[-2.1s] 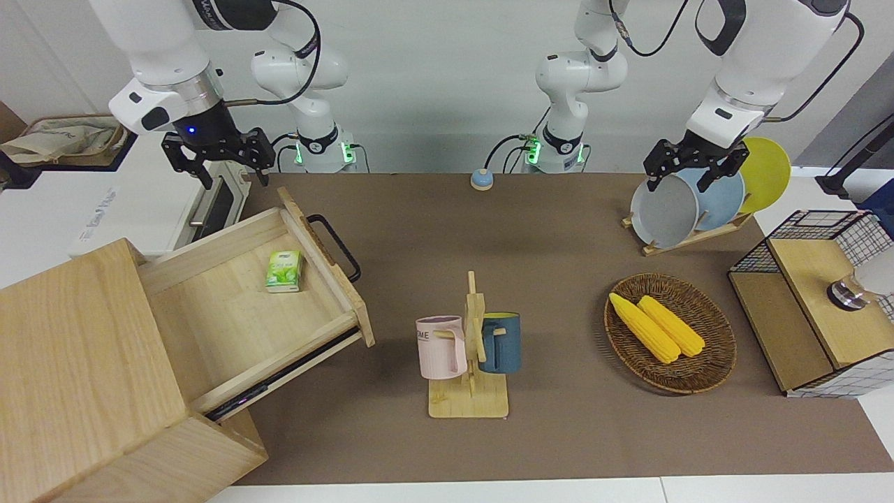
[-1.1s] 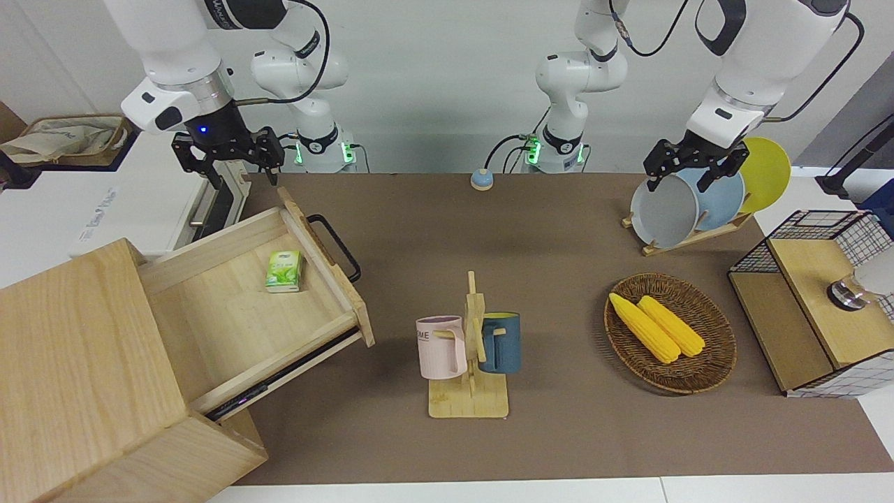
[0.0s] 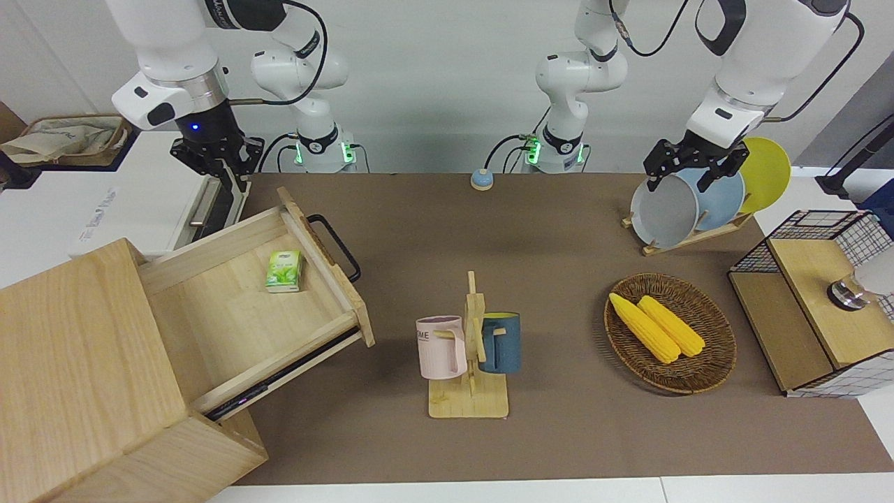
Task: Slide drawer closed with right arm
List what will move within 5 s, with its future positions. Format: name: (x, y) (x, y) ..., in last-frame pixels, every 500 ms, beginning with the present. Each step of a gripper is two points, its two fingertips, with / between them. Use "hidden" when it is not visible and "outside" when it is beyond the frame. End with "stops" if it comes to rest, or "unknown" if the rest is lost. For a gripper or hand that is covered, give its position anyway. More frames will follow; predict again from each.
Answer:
wooden drawer with black handle: (251, 305) (251, 305) (251, 305) (251, 305) (251, 305) (251, 305) (251, 305) (251, 305) (251, 305) (242, 309) (220, 320)
small green box: (284, 271) (284, 271) (284, 271) (284, 271) (284, 271) (284, 271) (284, 271) (284, 271) (284, 271) (274, 277) (252, 286)
robot's right gripper: (230, 188)/(243, 188) (242, 188)/(243, 188) (282, 171)/(282, 171) (339, 160)/(340, 160) (378, 171)/(378, 171) (394, 193)/(394, 193) (397, 218)/(397, 219) (383, 240)/(383, 240) (363, 259)/(363, 259) (353, 270)/(353, 271) (334, 280)/(334, 280)

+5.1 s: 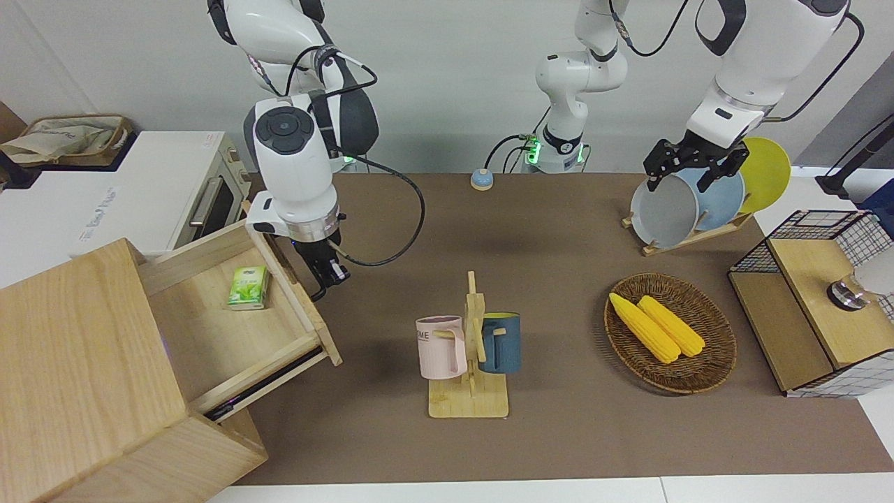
wooden drawer with black handle: (217, 321) (184, 338) (156, 353) (128, 367) (117, 372) (108, 376) stops
small green box: (249, 288) (216, 305) (186, 318) (157, 332) hidden hidden hidden hidden hidden hidden hidden
robot's right gripper: (330, 282)/(331, 282) (299, 289)/(299, 290) (268, 297)/(268, 297) (237, 299)/(238, 300) (220, 305)/(221, 305) (220, 306)/(220, 307) (225, 307)/(226, 307) (273, 295)/(273, 296) (301, 233)/(302, 233) (273, 199)/(274, 199) (245, 197)/(246, 197)

